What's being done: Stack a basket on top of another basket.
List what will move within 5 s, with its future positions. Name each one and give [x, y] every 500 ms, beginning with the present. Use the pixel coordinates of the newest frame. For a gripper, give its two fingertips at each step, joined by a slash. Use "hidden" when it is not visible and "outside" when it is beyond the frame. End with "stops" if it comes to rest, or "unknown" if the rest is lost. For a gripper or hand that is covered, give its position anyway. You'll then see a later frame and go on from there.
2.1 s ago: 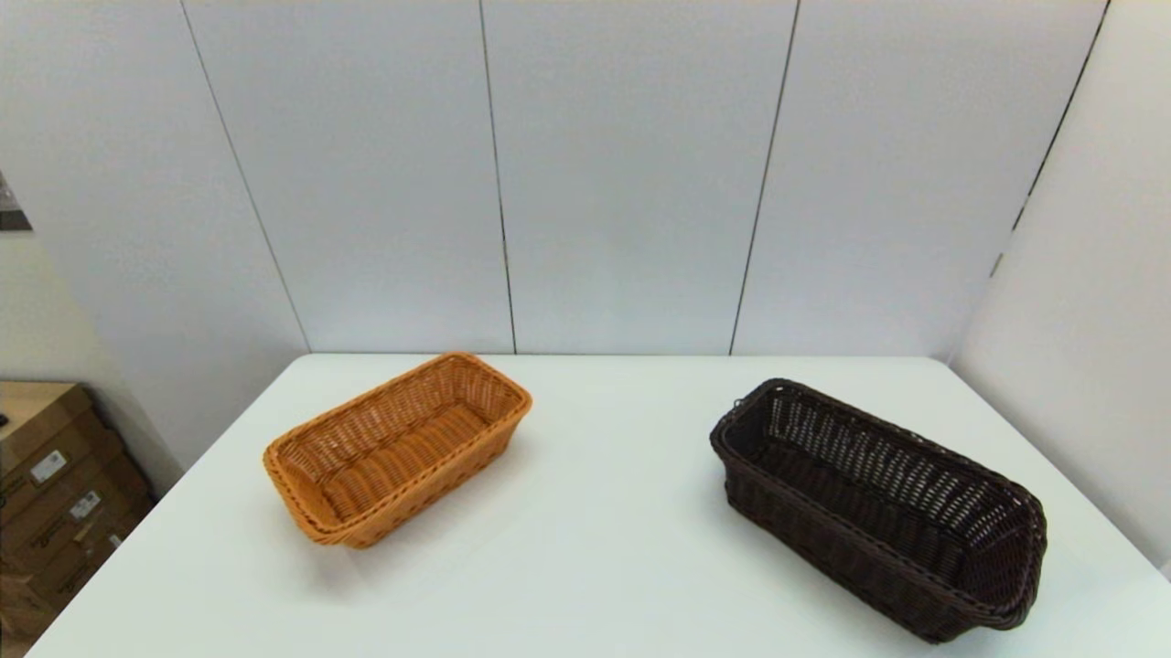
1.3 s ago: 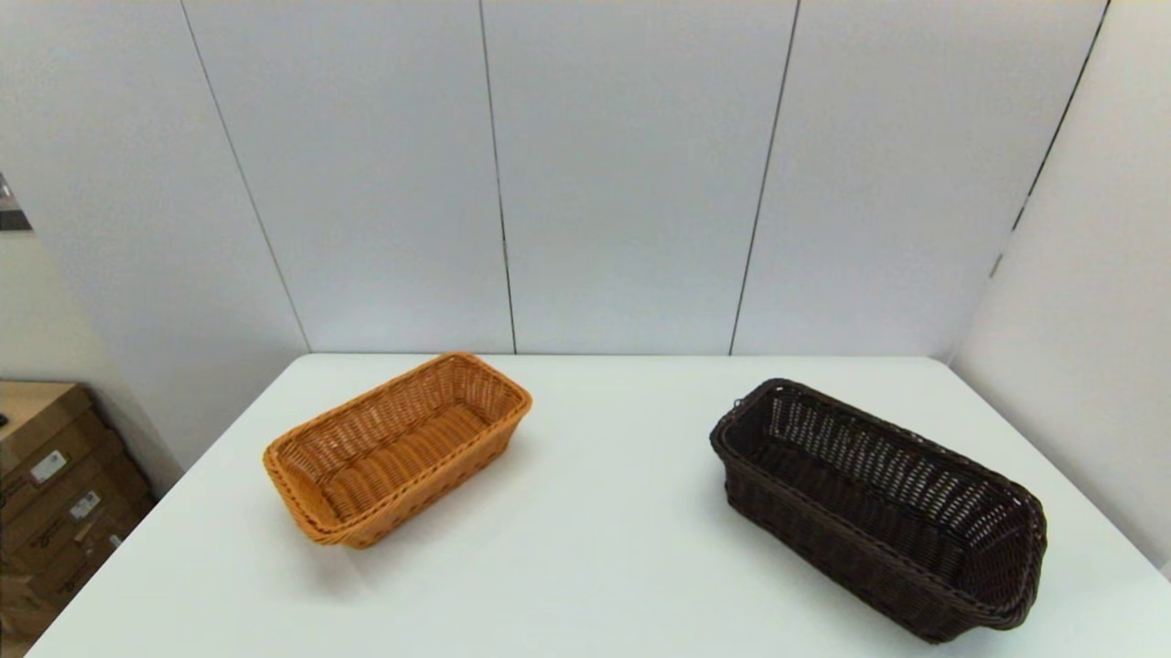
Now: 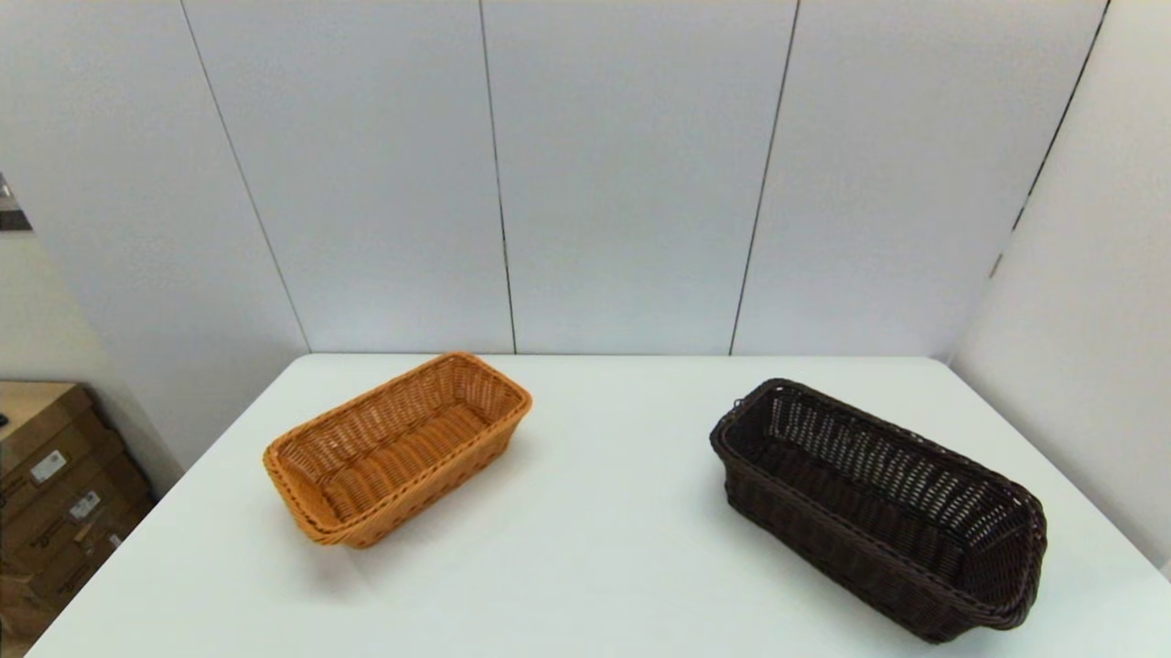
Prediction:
robot's left gripper: outside outside outside outside/[118, 585] [123, 498]/[242, 466] [204, 502]/[305, 456] [227, 519]/[321, 470] [248, 525]/[333, 470] [262, 552]/[343, 492] [288, 541]/[335, 505] [308, 530]/[318, 522]

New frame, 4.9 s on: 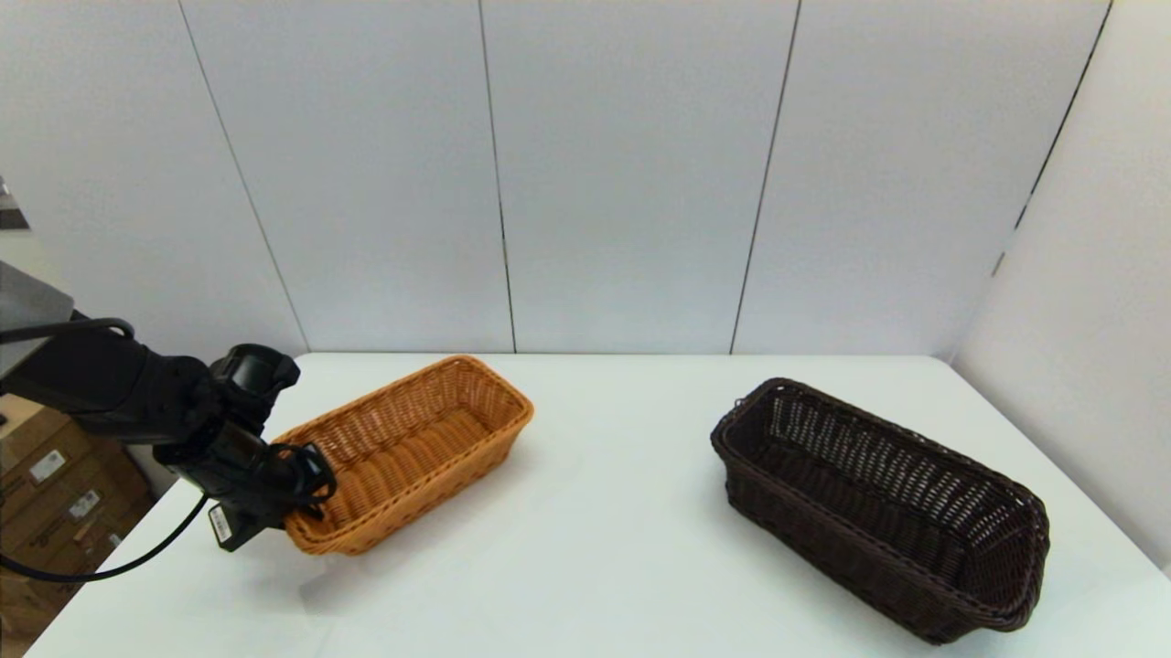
orange wicker basket: [401, 457] [428, 458] [474, 459] [506, 470] [523, 493] [566, 489] [582, 498] stops
robot's left gripper: [308, 530]/[318, 522] [320, 523]/[331, 515] [380, 507]/[389, 500] [403, 511]/[413, 505] [419, 516]/[428, 513] [462, 500]/[471, 498] [477, 517]/[487, 514] [481, 507]/[490, 504] [484, 506]/[494, 504] [484, 513]/[493, 510] [478, 517]/[498, 511]

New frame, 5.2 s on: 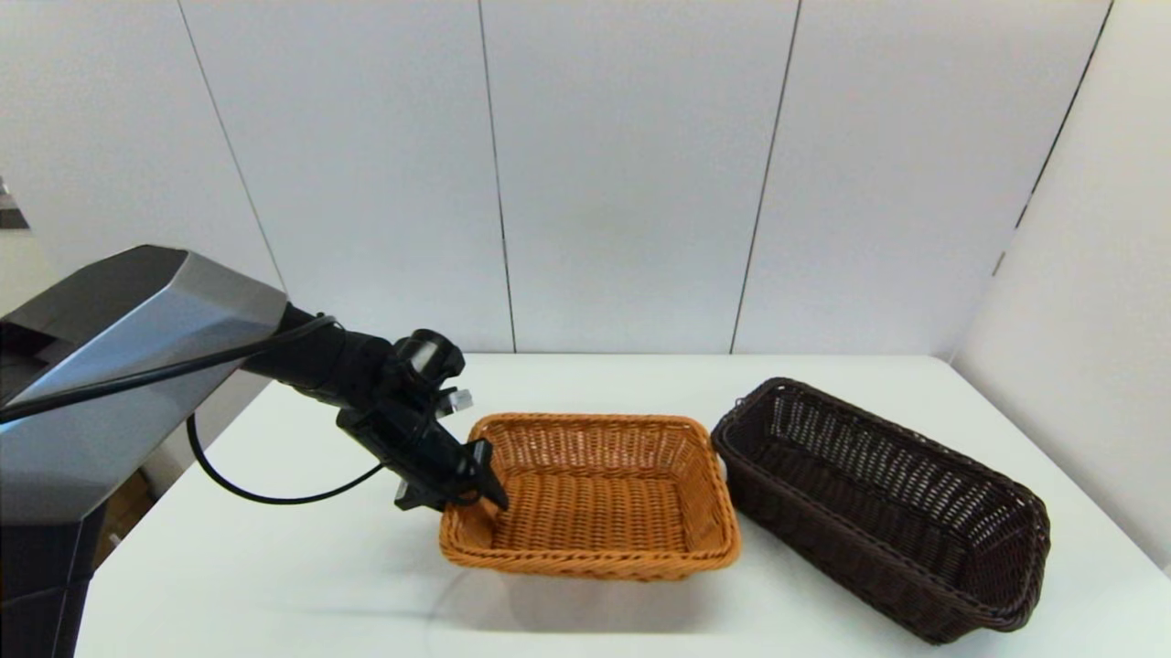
robot's left gripper: [470, 518]/[506, 507] [457, 495]/[514, 478] [396, 451]/[472, 430] [236, 534]/[328, 525] outside outside outside outside outside outside outside

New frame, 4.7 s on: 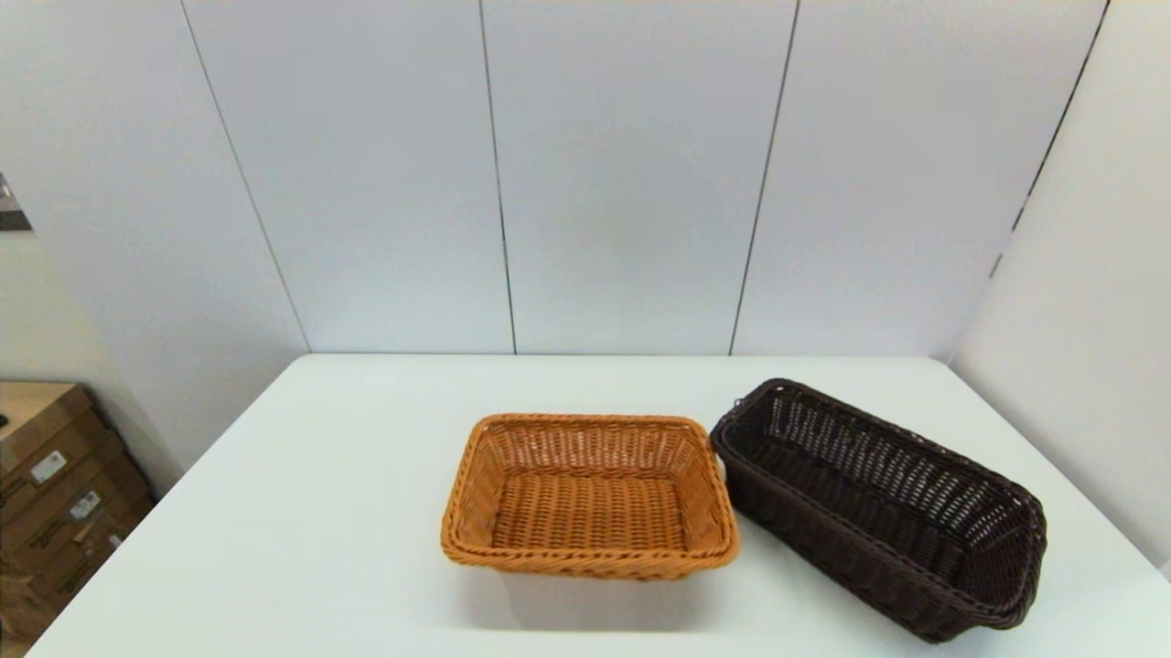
robot's right gripper: outside outside outside outside outside [1165, 585]/outside [1035, 535]/[1162, 551] [991, 527]/[1122, 586] [967, 558]/[1099, 618] [955, 590]/[1085, 650] [958, 590]/[1063, 641]

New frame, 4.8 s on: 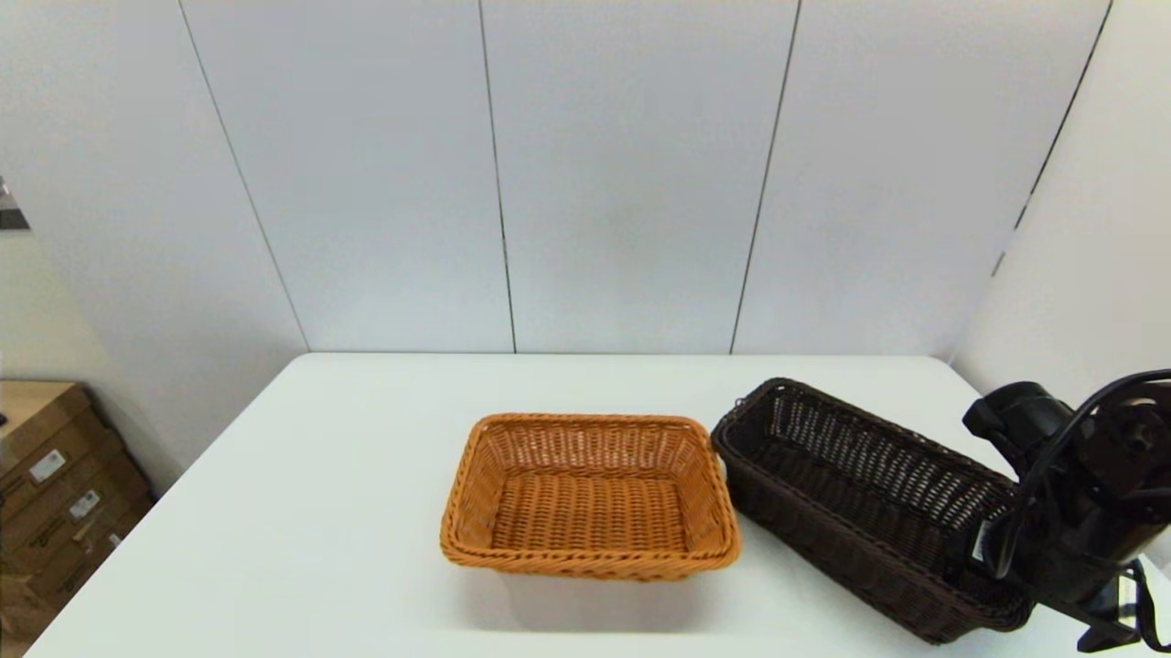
dark brown wicker basket: [878, 506] [878, 506] [876, 504] [894, 487] [905, 451] [901, 418] [836, 419] [732, 477] [653, 483] [612, 466] [605, 449]
robot's right gripper: [951, 592]/[1080, 652] [977, 596]/[1036, 625] [1001, 600]/[1018, 609] [1017, 556]/[1032, 565] [1039, 503]/[1055, 514] [1030, 460]/[1043, 472] [964, 453]/[975, 462] [865, 475]/[875, 480] [778, 471]/[789, 475] [729, 450]/[740, 454] [717, 437]/[727, 443]

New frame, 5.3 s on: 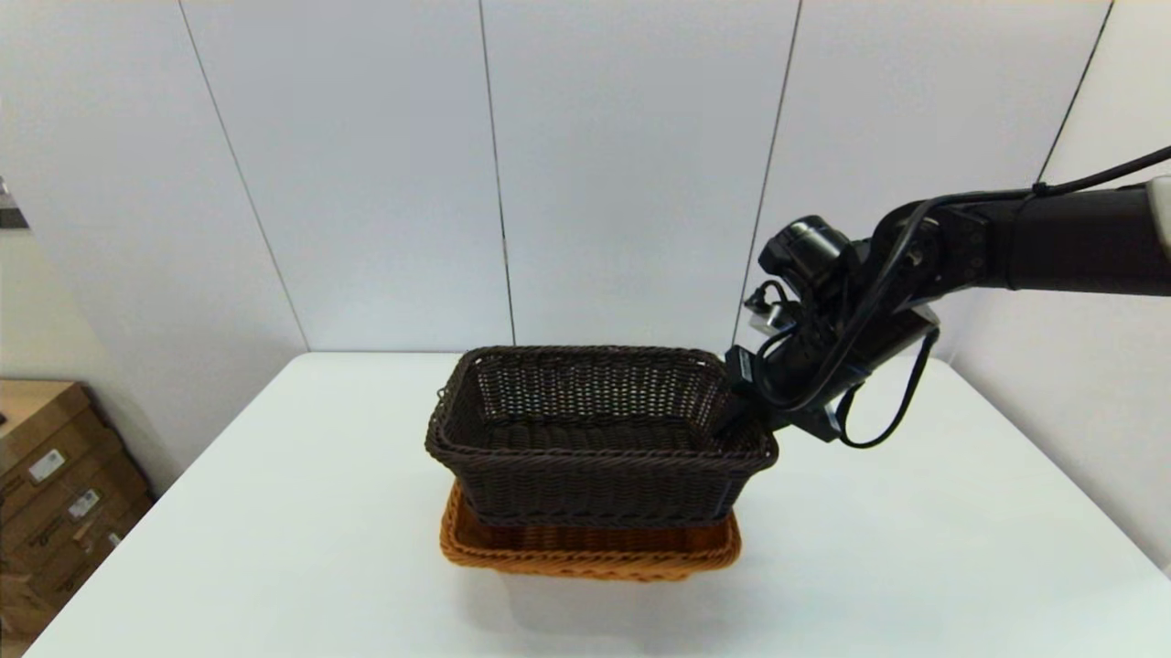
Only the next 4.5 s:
dark brown wicker basket: [600, 437] [597, 426] [580, 420] [578, 438] [579, 446] [580, 451] [584, 454] [589, 457] stops
robot's right gripper: [716, 440]/[726, 446] [712, 433]/[722, 439] [699, 433]/[709, 440] [697, 452]/[707, 458] [695, 456]/[705, 462] [694, 459]/[704, 465] [697, 455]/[707, 460] stops

